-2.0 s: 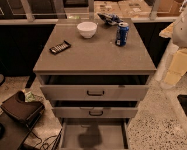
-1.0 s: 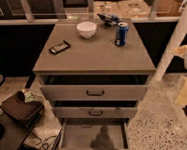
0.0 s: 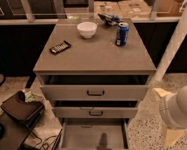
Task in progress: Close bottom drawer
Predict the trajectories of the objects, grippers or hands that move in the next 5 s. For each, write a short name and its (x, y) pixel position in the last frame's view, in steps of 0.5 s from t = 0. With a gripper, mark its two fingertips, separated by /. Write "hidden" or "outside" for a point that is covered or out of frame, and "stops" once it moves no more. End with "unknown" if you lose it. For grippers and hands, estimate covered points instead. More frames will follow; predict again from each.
robot gripper: (153, 89)/(167, 145) (153, 94)/(166, 146) (153, 108)/(162, 149) (146, 119)/(154, 149) (141, 123)/(148, 149) (138, 125)/(144, 149) (134, 131)/(139, 149) (127, 135)/(131, 149) (122, 136)/(127, 149) (120, 137)/(124, 149) (117, 137)/(120, 149)

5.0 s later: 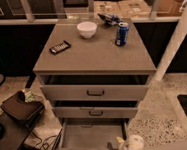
robot gripper: (117, 137)/(120, 149) (116, 137)/(120, 149) (116, 137)/(119, 149) (116, 138)/(118, 149) (117, 139)/(119, 149) (117, 141)/(119, 149) (116, 147)/(117, 149) (116, 148)/(116, 149) (115, 148)/(116, 149) (115, 147)/(116, 149) (116, 146)/(116, 149)

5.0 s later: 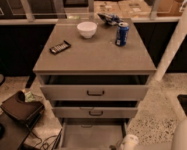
grey drawer with black handle: (94, 135) (94, 133) (94, 131) (94, 129) (94, 126) (94, 125) stops
robot gripper: (116, 146)/(116, 149) (114, 141)/(115, 145) (113, 136)/(114, 141) (112, 132)/(112, 136) (111, 128)/(111, 133) (109, 127)/(110, 131) (108, 126)/(108, 129) (107, 126)/(108, 129) (107, 126)/(108, 129) (107, 125)/(108, 130) (108, 124)/(108, 131)

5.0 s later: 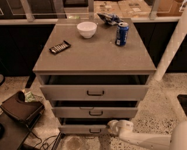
robot gripper: (108, 124)/(108, 131) (108, 119)/(109, 135) (110, 118)/(111, 139) (111, 119)/(112, 141) (114, 120)/(116, 146) (115, 123)/(116, 143) (115, 129)/(115, 137) (115, 131)/(115, 135) (114, 131)/(114, 135) (112, 131)/(113, 134) (110, 129)/(111, 133)

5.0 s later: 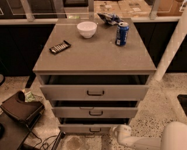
robot gripper: (110, 129)/(111, 133) (110, 129)/(110, 133) (110, 129)/(110, 133) (109, 129)/(110, 132) (108, 128)/(109, 132) (108, 128)/(109, 132) (108, 127)/(108, 131) (107, 127)/(108, 131) (107, 127)/(108, 131) (108, 128)/(108, 132) (109, 130)/(109, 134)

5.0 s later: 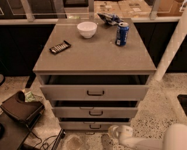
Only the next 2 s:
robot gripper: (109, 130)/(109, 134) (113, 138)/(114, 141) (117, 143)/(117, 146) (121, 140)/(122, 143) (125, 135)/(125, 139)

